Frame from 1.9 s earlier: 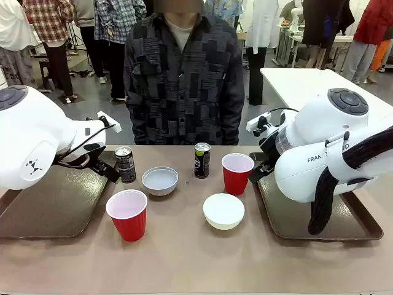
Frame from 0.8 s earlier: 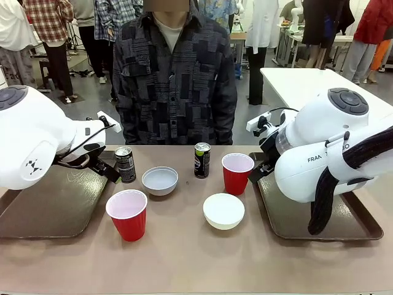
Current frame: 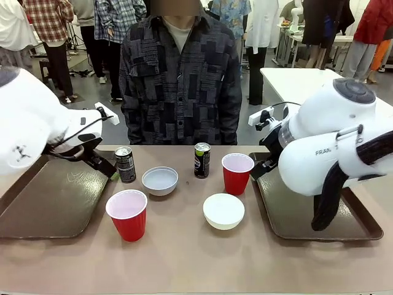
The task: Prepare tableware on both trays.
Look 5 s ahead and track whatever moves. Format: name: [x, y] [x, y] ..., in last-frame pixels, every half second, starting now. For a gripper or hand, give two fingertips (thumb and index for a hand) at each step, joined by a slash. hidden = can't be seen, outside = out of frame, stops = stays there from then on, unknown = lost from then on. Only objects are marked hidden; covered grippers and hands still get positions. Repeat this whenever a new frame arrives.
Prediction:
black soda can: [125, 165] [125, 165] [125, 165] [125, 165] [125, 165] [125, 165] [125, 165] [125, 165] [125, 165] [126, 164] [131, 148]
hand on the left: outside outside outside outside outside outside [141, 148]/[135, 154] [140, 150]/[131, 158] [138, 154]/[125, 165] [138, 161]/[123, 169] [143, 146]/[130, 154]
robot's left gripper: [113, 177]/[92, 163] [91, 182]/[71, 163] [90, 184]/[71, 165] [57, 185]/[45, 183] [18, 158]/[8, 171] outside outside stops
robot's right gripper: [274, 163]/[253, 176] [288, 164]/[266, 180] [289, 166]/[267, 182] [312, 192]/[299, 192] [341, 175]/[339, 162] [359, 174]/[358, 158] [361, 175]/[361, 159] [362, 175]/[362, 160] [362, 176]/[362, 160] [362, 176]/[362, 160] [365, 173]/[362, 156]

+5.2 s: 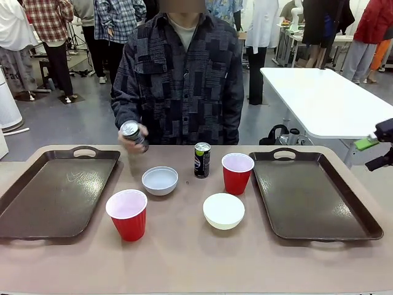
black soda can: [134, 136] [166, 69] [153, 81] [93, 127] [57, 153] [57, 157] stops
white bowl: [223, 211] [223, 211] [223, 211] [223, 211] [223, 211] [223, 211] [223, 211] [223, 211] [222, 208] [233, 196] [277, 180]
hand on the left: [147, 133]/[134, 144] [180, 74]/[174, 81] [167, 83]/[160, 91] [103, 123]/[91, 132] [64, 153]/[50, 159] [66, 145]/[57, 147] outside outside outside outside outside
robot's right gripper: [366, 167]/[354, 147] [309, 170]/[281, 153] [290, 176]/[259, 165] [285, 182]/[253, 174] [269, 183]/[239, 180] [259, 199]/[230, 197] [244, 213]/[234, 213] [243, 213]/[235, 214] [240, 212]/[238, 212] [248, 193]/[247, 193] [297, 182]/[295, 182]

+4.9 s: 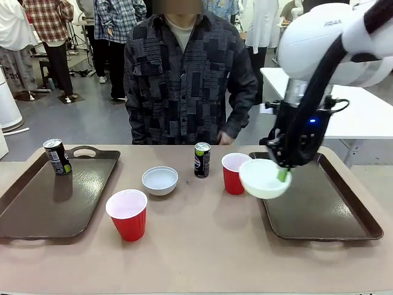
red plastic cup: [237, 173] [237, 173] [237, 173] [246, 170] [272, 163] [305, 166] stops
white bowl: [265, 179] [324, 186] [322, 186] [320, 186] [322, 195] [341, 227] [335, 222] [330, 196] [323, 191] [316, 199] [313, 204]
hand on the right: [217, 142]/[221, 147] [233, 143]/[239, 147] [227, 159]/[247, 167] [232, 165]/[260, 175] [256, 159]/[287, 166] [287, 165]/[316, 165] [285, 162]/[305, 152] outside outside outside outside
robot's right gripper: [284, 181]/[283, 181] [342, 185]/[340, 186] [341, 186]/[339, 187] [335, 185]/[334, 186] [333, 195]/[332, 195] [365, 223]/[363, 224] [356, 221]/[354, 221] [348, 189]/[347, 189] [338, 191]/[337, 191] [331, 201]/[330, 201] [337, 204]/[319, 204]

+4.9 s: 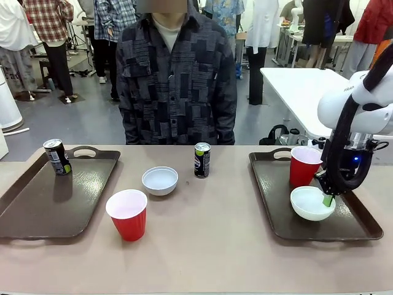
red plastic cup: [128, 214] [128, 214] [128, 214] [128, 214] [128, 214] [128, 214] [127, 215] [127, 215] [128, 183] [142, 110] [163, 51]
hand on the left: outside outside outside outside outside [143, 186]/[103, 200] [145, 197]/[105, 210] [148, 208]/[108, 221] [148, 176]/[114, 199] [147, 107]/[141, 127] [149, 58]/[175, 62]
robot's left gripper: outside outside outside outside outside outside outside [16, 128]/outside [45, 152]/[12, 146] [27, 182]/[1, 175] outside
robot's right gripper: [332, 205]/[324, 205] [340, 197]/[318, 197] [349, 178]/[321, 178] [357, 168]/[325, 168] [356, 169]/[324, 169] [356, 169]/[324, 169] [371, 158]/[338, 153] outside outside stops

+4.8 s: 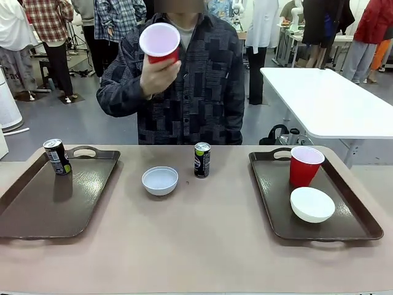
red plastic cup: [160, 49] [168, 54] [133, 91] [90, 136] [80, 153] [82, 156] stops
hand on the left: [146, 57]/[174, 60] [154, 60]/[177, 64] [139, 91]/[127, 99] [109, 136]/[78, 147] outside outside outside outside outside outside outside
robot's left gripper: outside outside [34, 183]/[9, 176] [1, 205]/outside outside [71, 176]/[43, 172] [122, 155]/[92, 153] [124, 156]/[94, 154] [142, 155]/[114, 153] [152, 167]/[126, 166] [146, 180]/[144, 180]

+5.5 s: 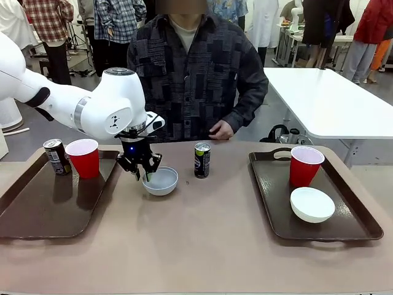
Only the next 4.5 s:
black soda can: [202, 160] [202, 160] [202, 160] [199, 154] [182, 88] [190, 74] [219, 102] [274, 147] [274, 151] [274, 154]
light grey bowl: [160, 181] [158, 180] [138, 162] [109, 163] [107, 165] [90, 169] [68, 180] [68, 194] [65, 195] [62, 196]
hand on the right: [210, 130]/[210, 136] [207, 145]/[216, 160] [192, 161]/[198, 165] [189, 151]/[192, 159] [170, 88]/[173, 96] [179, 72]/[181, 79] [210, 101]/[213, 103] [264, 146]/[279, 146] outside outside
robot's left gripper: [143, 180]/[143, 180] [141, 178]/[140, 178] [120, 161]/[119, 161] [89, 160]/[87, 160] [90, 162]/[88, 162] [68, 164]/[67, 164] [50, 182]/[48, 182] [55, 191]/[43, 191] [56, 182]/[34, 181] [54, 170]/[22, 169]

